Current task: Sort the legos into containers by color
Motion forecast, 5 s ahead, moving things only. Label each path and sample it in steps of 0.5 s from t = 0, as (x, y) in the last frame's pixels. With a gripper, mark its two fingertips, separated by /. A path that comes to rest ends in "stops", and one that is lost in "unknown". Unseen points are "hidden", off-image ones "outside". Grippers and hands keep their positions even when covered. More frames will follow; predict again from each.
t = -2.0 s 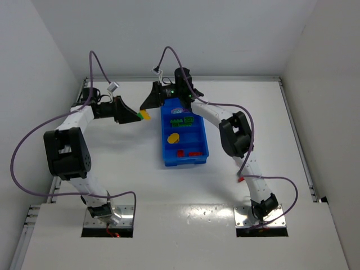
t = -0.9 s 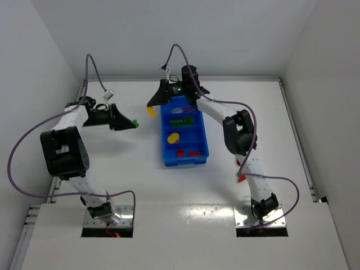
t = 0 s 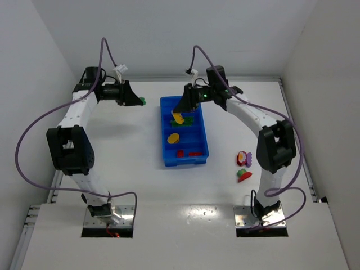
yellow lego brick: (178, 118) (196, 138) (197, 134) (193, 135) stops
small green lego brick: (142, 101) (147, 95) (150, 98) (154, 101) (175, 117) (183, 118) (184, 121) (183, 124) stops
robot's left gripper: (140, 102)/(143, 103) (146, 96)/(150, 97) (148, 99)/(152, 100) (152, 101)/(156, 102) (179, 119)/(183, 122) (182, 117)/(186, 119) (181, 118)/(187, 120) (181, 109)/(189, 112) (154, 88)/(164, 91) (154, 100)/(166, 104) (155, 101)/(168, 105)
robot's right gripper: (174, 111)/(175, 109) (191, 133)/(194, 129) (191, 129)/(193, 125) (187, 139)/(194, 127) (204, 106)/(220, 97) (223, 113)/(240, 108) (227, 115)/(244, 110) (230, 126)/(243, 121) (242, 151)/(249, 139) (253, 153)/(261, 139) (252, 159)/(258, 144)

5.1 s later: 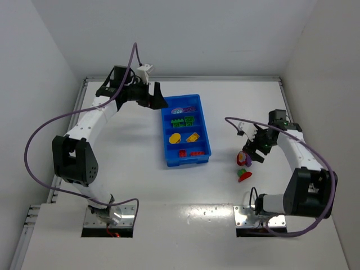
red oval lego with flower print: (241, 158) (241, 158) (241, 158) (241, 158) (241, 158) (238, 157) (226, 149) stops
purple scalloped lego: (249, 159) (249, 159) (249, 159) (249, 159) (249, 159) (246, 158) (233, 150) stops
robot's left gripper: (155, 101)/(168, 105) (154, 101)/(167, 106) (154, 102)/(167, 107) (154, 104)/(167, 108) (154, 104)/(167, 109) (154, 105)/(167, 109) (158, 118)/(169, 120) (158, 116)/(169, 119) (158, 116)/(169, 119) (157, 114)/(169, 117) (156, 114)/(167, 117)
robot's right gripper: (252, 159)/(257, 144) (250, 160)/(253, 145) (246, 164)/(247, 148) (246, 167)/(247, 152) (247, 165)/(249, 152) (248, 164)/(249, 154) (243, 153)/(243, 152) (236, 153)/(241, 137) (224, 156)/(224, 140) (223, 157)/(223, 141) (223, 155)/(223, 144)

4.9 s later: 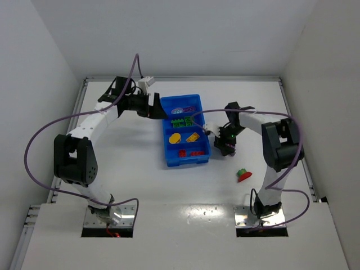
red oval lego with flower print: (226, 149) (227, 147) (204, 116) (172, 96) (136, 97) (131, 102) (131, 104) (131, 107) (131, 108) (132, 109) (143, 92)
purple scalloped lego: (233, 150) (232, 149) (207, 120) (174, 102) (139, 104) (134, 108) (133, 110) (133, 112) (132, 113) (133, 114) (141, 128)
robot's left gripper: (156, 114)/(167, 117) (157, 125)/(167, 125) (163, 122)/(164, 119) (141, 110)/(145, 108) (125, 109)/(137, 111) (128, 112)/(139, 113) (126, 111)/(136, 111) (127, 109)/(133, 109) (128, 111)/(133, 111) (129, 112)/(135, 112) (140, 128)/(145, 128)
robot's right gripper: (223, 155)/(222, 145) (222, 152)/(223, 142) (206, 117)/(212, 109) (165, 91)/(170, 92) (130, 92)/(139, 94) (124, 100)/(133, 102) (124, 100)/(132, 102) (122, 102)/(131, 104) (124, 102)/(134, 104) (125, 102)/(135, 104) (139, 83)/(148, 86)

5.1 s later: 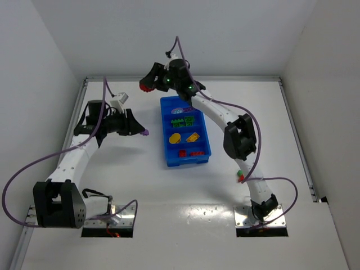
red oval lego with flower print: (147, 87) (180, 98) (200, 121) (196, 140) (195, 146) (194, 149) (193, 152) stops
purple scalloped lego: (143, 132) (142, 127) (142, 121) (142, 119) (142, 119) (142, 119) (151, 108) (175, 101) (175, 103) (175, 106) (173, 108)
robot's left gripper: (140, 128)/(145, 129) (138, 121)/(143, 122) (139, 117)/(144, 117) (139, 115)/(144, 115) (139, 115)/(144, 115) (138, 115)/(143, 115) (143, 107)/(148, 108) (171, 97)/(176, 98) (174, 97)/(180, 97) (173, 98)/(182, 99) (187, 107)/(190, 115)
robot's right gripper: (141, 82)/(151, 85) (179, 94)/(190, 93) (193, 119)/(202, 112) (189, 139)/(197, 131) (189, 146)/(198, 139) (189, 149)/(198, 143) (187, 146)/(202, 136) (206, 107)/(226, 99) (228, 97)/(250, 92) (228, 120)/(245, 108) (249, 131)/(271, 125)

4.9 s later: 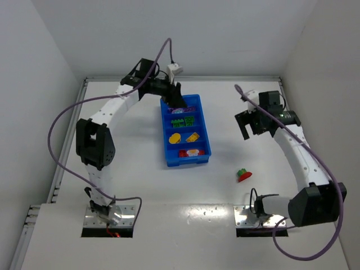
red curved lego: (245, 177) (245, 177) (245, 177) (245, 177) (247, 175) (249, 173) (249, 173) (249, 173) (249, 173) (249, 176) (234, 167)
small green lego brick: (242, 172) (242, 172) (242, 172) (242, 172) (243, 171) (244, 171) (244, 171) (244, 171) (244, 171) (244, 174) (229, 166)
robot's left gripper: (183, 100)/(188, 107) (220, 152)/(217, 162) (243, 162)/(236, 173) (246, 170)/(237, 181) (252, 165)/(244, 177) (251, 165)/(245, 176) (243, 166)/(238, 177) (247, 163)/(243, 174) (247, 167)/(244, 176) (248, 173)/(246, 178) (232, 165)/(231, 171)
robot's right gripper: (244, 134)/(264, 125) (288, 135)/(311, 143) (290, 135)/(311, 146) (297, 131)/(317, 144) (297, 134)/(316, 147) (299, 136)/(317, 151) (299, 136)/(316, 150) (299, 137)/(316, 151) (299, 137)/(317, 152) (298, 138)/(315, 152) (282, 132)/(297, 143)

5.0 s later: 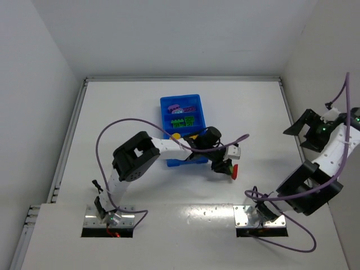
red curved lego: (235, 172) (225, 126) (228, 115) (232, 110) (232, 108) (237, 106) (243, 105) (243, 106) (243, 107) (240, 109) (224, 116)
small green lego brick: (229, 170) (220, 126) (224, 116) (227, 111) (227, 109) (214, 110) (200, 111) (188, 114) (181, 118) (181, 122) (182, 123)
robot's left gripper: (232, 167)/(231, 173) (221, 124)/(223, 130) (221, 113)/(223, 120) (226, 107)/(228, 114) (226, 103)/(228, 110) (225, 105)/(227, 112) (205, 105)/(208, 111) (188, 104)/(192, 109) (182, 113)/(186, 117) (177, 115)/(186, 123) (170, 87)/(182, 93)
robot's right gripper: (284, 132)/(300, 144) (255, 111)/(265, 118) (234, 98)/(235, 104) (227, 103)/(229, 106) (226, 105)/(227, 107) (228, 106)/(229, 107) (241, 102)/(241, 104) (238, 105)/(239, 106) (239, 106)/(240, 107) (237, 107)/(239, 108) (223, 113)/(226, 113)

